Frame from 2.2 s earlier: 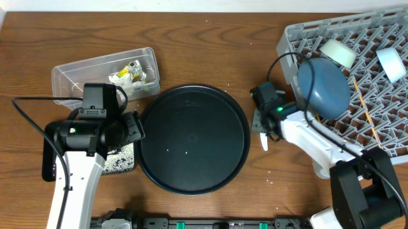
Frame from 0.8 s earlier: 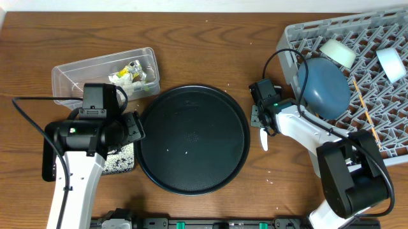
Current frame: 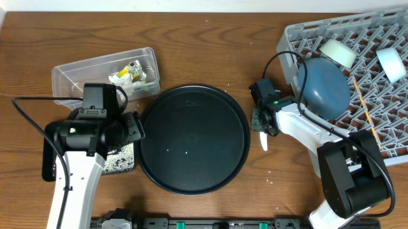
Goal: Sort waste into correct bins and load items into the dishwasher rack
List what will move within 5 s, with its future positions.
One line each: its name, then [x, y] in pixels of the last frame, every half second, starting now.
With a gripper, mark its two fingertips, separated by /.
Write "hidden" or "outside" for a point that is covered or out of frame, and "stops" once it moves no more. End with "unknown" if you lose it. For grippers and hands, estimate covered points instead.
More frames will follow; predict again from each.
pale blue plastic knife: [263, 125] [267, 128] [271, 131] [272, 131] [272, 131] [272, 131] [273, 131] [274, 132] [274, 138] stops
robot's right gripper: [264, 125]/[267, 125] [265, 126]/[266, 127] [269, 121]/[271, 122] [265, 125]/[278, 125] [269, 125]/[283, 125] [266, 126]/[276, 125] [271, 130]/[276, 130] [273, 130]/[275, 130] [274, 139]/[274, 139] [272, 143]/[272, 143] [274, 139]/[274, 139]

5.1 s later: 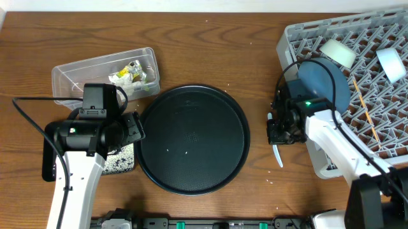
pale blue plastic knife: [275, 140] [290, 134] hidden hidden hidden hidden hidden [360, 109] hidden hidden hidden
blue bowl: [324, 88] [324, 88] [324, 88] [324, 88] [324, 88] [324, 88] [324, 88] [324, 88] [323, 88] [321, 86] [317, 81]
wooden chopstick: hidden [323, 132] [323, 132] [323, 132] [323, 132] [323, 132] [323, 132] [323, 132] [322, 132] [317, 130] [308, 125]
robot's right gripper: [274, 139]/[274, 139] [287, 135]/[287, 135] [335, 109]/[335, 109] [373, 97]/[373, 97] [380, 96]/[380, 96] [374, 103]/[376, 102] [365, 105]/[371, 105] [353, 128]/[353, 128] [332, 136]/[332, 136] [314, 138]/[314, 138] [304, 137]/[304, 137]

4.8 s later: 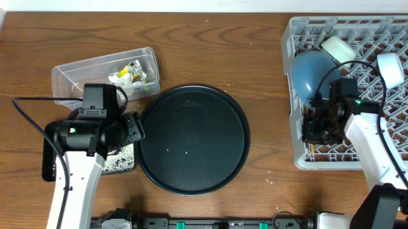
robot's left gripper: [119, 136]/[141, 127] [119, 136]/[141, 127] [120, 134]/[142, 126] [137, 110]/[171, 108] [129, 124]/[164, 122] [112, 150]/[147, 147] [106, 157]/[142, 154] stops
robot's right gripper: [305, 137]/[305, 137] [304, 138]/[304, 138] [303, 116]/[316, 116] [301, 94]/[334, 94] [306, 111]/[341, 115] [309, 136]/[346, 139] [305, 157]/[341, 161] [304, 159]/[340, 164] [309, 154]/[347, 155] [309, 129]/[347, 129] [299, 131]/[335, 129]

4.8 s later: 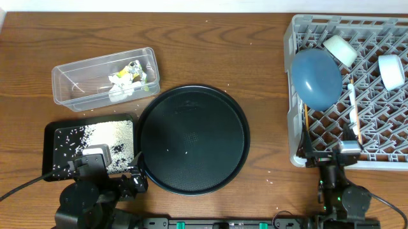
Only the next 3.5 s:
robot's left gripper: [106, 157]/[143, 154] [106, 157]/[143, 154] [107, 157]/[143, 154] [106, 157]/[143, 154] [100, 163]/[133, 153] [104, 135]/[134, 127] stops
robot's right gripper: [305, 126]/[342, 125] [299, 131]/[334, 129] stops

